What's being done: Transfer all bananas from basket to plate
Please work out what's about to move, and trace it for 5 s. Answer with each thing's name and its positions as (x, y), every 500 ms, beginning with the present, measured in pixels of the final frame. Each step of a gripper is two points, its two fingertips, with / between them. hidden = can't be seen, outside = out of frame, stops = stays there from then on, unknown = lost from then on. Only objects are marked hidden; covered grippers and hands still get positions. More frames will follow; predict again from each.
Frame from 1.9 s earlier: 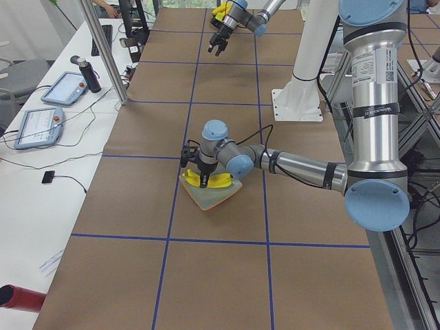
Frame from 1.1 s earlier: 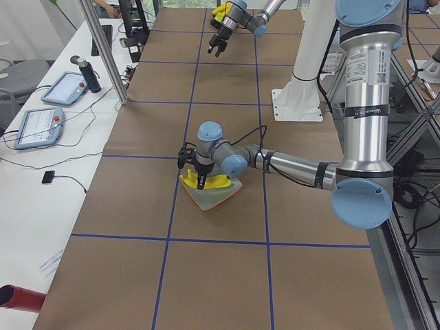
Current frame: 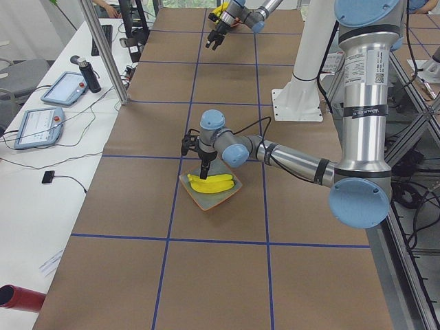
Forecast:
robot's left gripper: (203, 178)/(207, 161) (202, 152)/(205, 136) (202, 148)/(205, 132) (202, 147)/(204, 131) (203, 147)/(205, 131) (202, 146)/(204, 130) (203, 146)/(205, 130) (205, 142)/(206, 127) stops
robot's right gripper: (207, 47)/(213, 49) (209, 31)/(213, 29) (214, 10)/(215, 6) (221, 3)/outside (221, 4)/outside (222, 9)/(219, 2) stops

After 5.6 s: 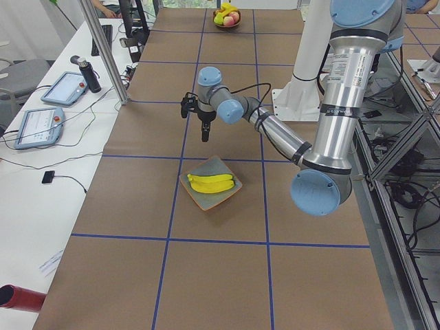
long yellow banana: (221, 7) (214, 3) (207, 5) (203, 10) (202, 25) (201, 38) (204, 46) (206, 53) (209, 58) (210, 59) (212, 60)
robot's left gripper: (205, 141)/(206, 125) (202, 134)/(204, 119) (201, 114)/(203, 99) (204, 97)/(207, 82) (205, 95)/(209, 79) (206, 88)/(210, 73) (212, 76)/(218, 60) (217, 70)/(223, 54) (220, 68)/(227, 52) stops
robot's right gripper: outside outside (203, 1)/(203, 1) (197, 9)/(197, 9) (196, 22)/(196, 22) (196, 38)/(197, 39) (202, 48)/(203, 50) (204, 56)/(205, 58) (203, 57)/(205, 59) (205, 58)/(207, 60) (207, 59)/(208, 61)

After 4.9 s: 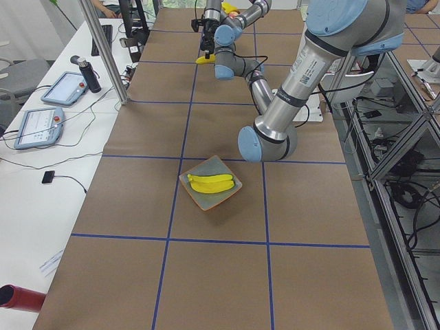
long yellow banana: (212, 60) (212, 61) (212, 63) (203, 87) (201, 110) (202, 133) (204, 147) (205, 159) (204, 169) (205, 173) (206, 173)
robot's left gripper: (219, 66)/(225, 51) (222, 63)/(225, 56) (222, 66)/(224, 59) (212, 90)/(213, 83) (205, 115)/(207, 109) (211, 137)/(212, 133) (214, 154)/(216, 151) (214, 163)/(216, 160) (213, 168)/(215, 165) (208, 167)/(214, 161) (204, 146)/(210, 139)
robot's right gripper: (207, 59)/(208, 61) (207, 58)/(209, 61) (209, 50)/(212, 55) (205, 47)/(209, 52) stops

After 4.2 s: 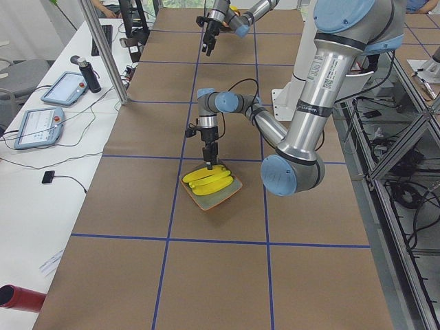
robot's left gripper: (211, 170)/(215, 166) (205, 159)/(212, 153) (205, 135)/(211, 127) (206, 128)/(211, 118) (206, 128)/(211, 118) (206, 127)/(211, 118) stops
robot's right gripper: (204, 52)/(208, 55) (204, 52)/(208, 55) (206, 43)/(210, 45) (213, 25)/(216, 23) (223, 9)/(223, 4) (234, 9)/(231, 3) (235, 7)/(231, 2) (233, 8)/(229, 4) (233, 9)/(229, 5) stops

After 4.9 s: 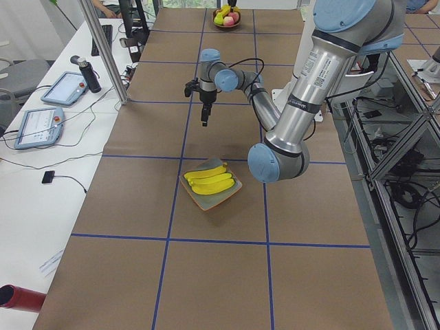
arched yellow banana: (226, 10) (218, 6) (210, 2) (203, 7) (196, 21) (190, 35) (194, 49) (201, 62) (204, 63) stops
robot's left gripper: (205, 126)/(209, 115) (205, 126)/(208, 116) (205, 123)/(208, 112) (203, 116)/(206, 104) (201, 110)/(203, 96) (200, 106)/(201, 91) (203, 88)/(203, 72) (207, 74)/(204, 58) (206, 69)/(202, 52) stops
robot's right gripper: (233, 9)/(231, 8) (231, 6)/(229, 5) outside outside (195, 3)/(196, 3) (190, 33)/(192, 34) (200, 52)/(202, 53) (208, 59)/(209, 60) (211, 59)/(212, 61) (213, 57)/(214, 59) (216, 58)/(216, 60)

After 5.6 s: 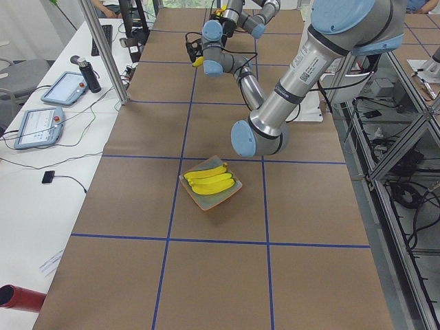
arched yellow banana: (208, 61) (208, 61) (205, 76) (202, 97) (201, 117) (203, 134) (205, 151) (207, 162) (207, 165) (208, 169) (208, 171)
robot's left gripper: (207, 63)/(204, 55) (208, 63)/(205, 56) (206, 74)/(204, 68) (195, 101)/(194, 94) (198, 124)/(197, 118) (204, 155)/(204, 150) (204, 165)/(205, 160) (195, 164)/(198, 160) (197, 169)/(200, 164) (200, 171)/(204, 165) (203, 172)/(207, 166)
robot's right gripper: (217, 58)/(216, 60) (220, 51)/(218, 56) (223, 43)/(221, 48) (215, 40)/(215, 43) (211, 40)/(212, 41) (209, 41)/(211, 42) stops

